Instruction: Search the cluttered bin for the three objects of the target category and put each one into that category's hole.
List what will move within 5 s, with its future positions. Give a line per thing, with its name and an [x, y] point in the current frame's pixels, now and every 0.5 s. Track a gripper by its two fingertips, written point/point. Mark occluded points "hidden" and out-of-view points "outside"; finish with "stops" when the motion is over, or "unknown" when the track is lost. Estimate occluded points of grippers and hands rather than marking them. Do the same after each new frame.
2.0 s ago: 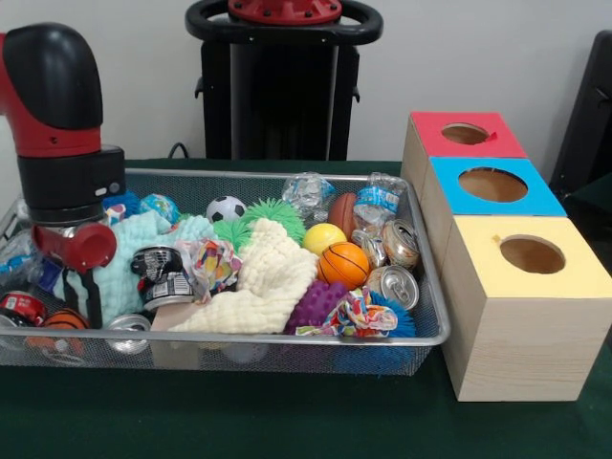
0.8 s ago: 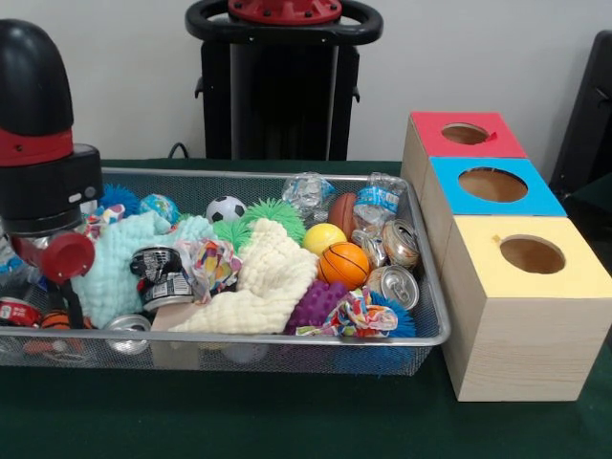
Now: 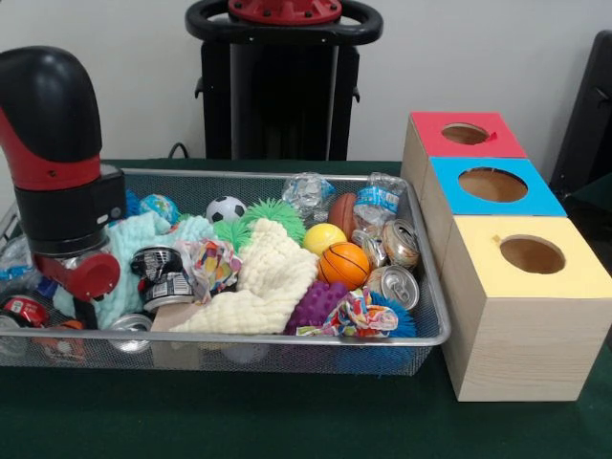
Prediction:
orange striped plush tiger: [63, 339] [61, 338] [58, 322] [62, 289] [91, 267] [112, 249] [144, 233] [207, 223] [265, 213] [329, 191] [412, 169]
gripper: [86, 340]/[86, 340] [83, 337]/[83, 337] [68, 311]/[68, 311] [60, 276]/[60, 276] [104, 254]/[104, 254] [130, 238]/[130, 238] [143, 220]/[143, 220] [219, 211]/[219, 211] [275, 200]/[275, 200] [335, 179]/[335, 179] [418, 158]/[418, 158]

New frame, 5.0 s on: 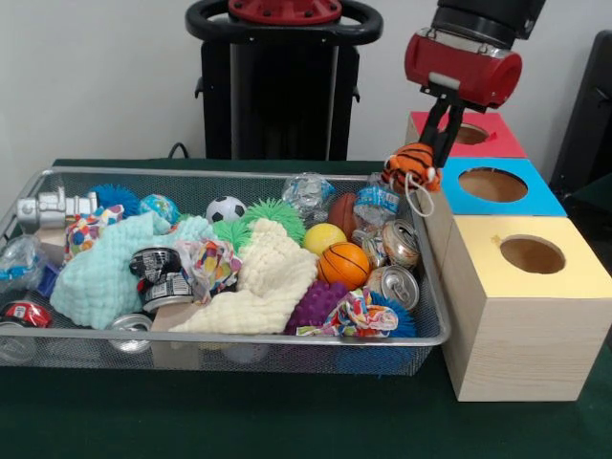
orange striped plush tiger: [412, 169] [393, 165] [402, 164] [438, 164] [400, 148] [386, 140] [426, 133] [449, 129] [426, 125] [451, 115] [460, 110]
gripper: [418, 158]/[418, 158] [407, 156]/[407, 156] [411, 155]/[411, 155] [446, 156]/[446, 156] [413, 141]/[413, 141] [388, 132]/[388, 132] [450, 125]/[450, 125] [456, 123]/[456, 123] [434, 118]/[434, 118] [459, 106]/[459, 106] [469, 101]/[469, 101]

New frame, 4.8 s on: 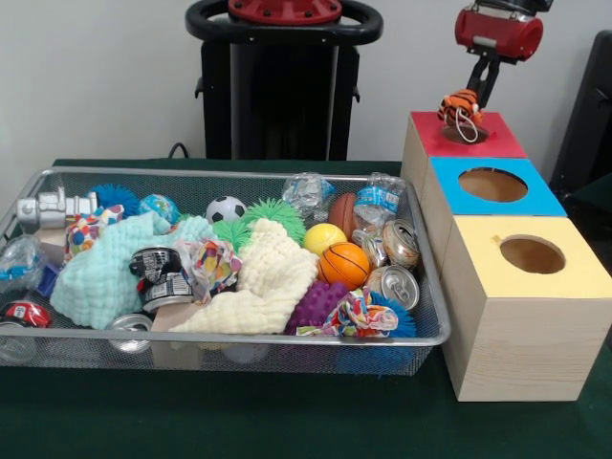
orange striped plush tiger: [460, 109] [461, 111] [466, 114] [467, 117] [466, 121] [462, 126] [456, 130] [456, 130] [461, 129] stops
gripper: [467, 101]/[467, 101] [468, 103]/[468, 103] [479, 106]/[479, 106] [471, 109]/[471, 109] [474, 114]/[474, 114] [468, 121]/[468, 121] [461, 134]/[461, 134] [462, 137]/[462, 137] [470, 136]/[470, 136] [473, 132]/[473, 132] [471, 128]/[471, 128]

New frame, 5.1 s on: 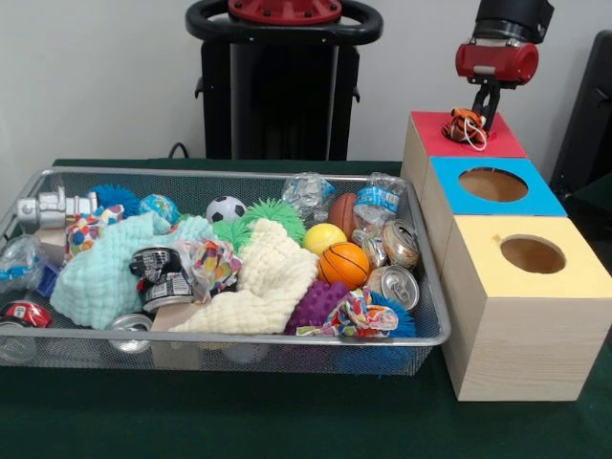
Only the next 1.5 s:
gripper: [471, 127]/[471, 127] [473, 124]/[473, 124] [475, 124]/[472, 124] [493, 122]/[467, 119]

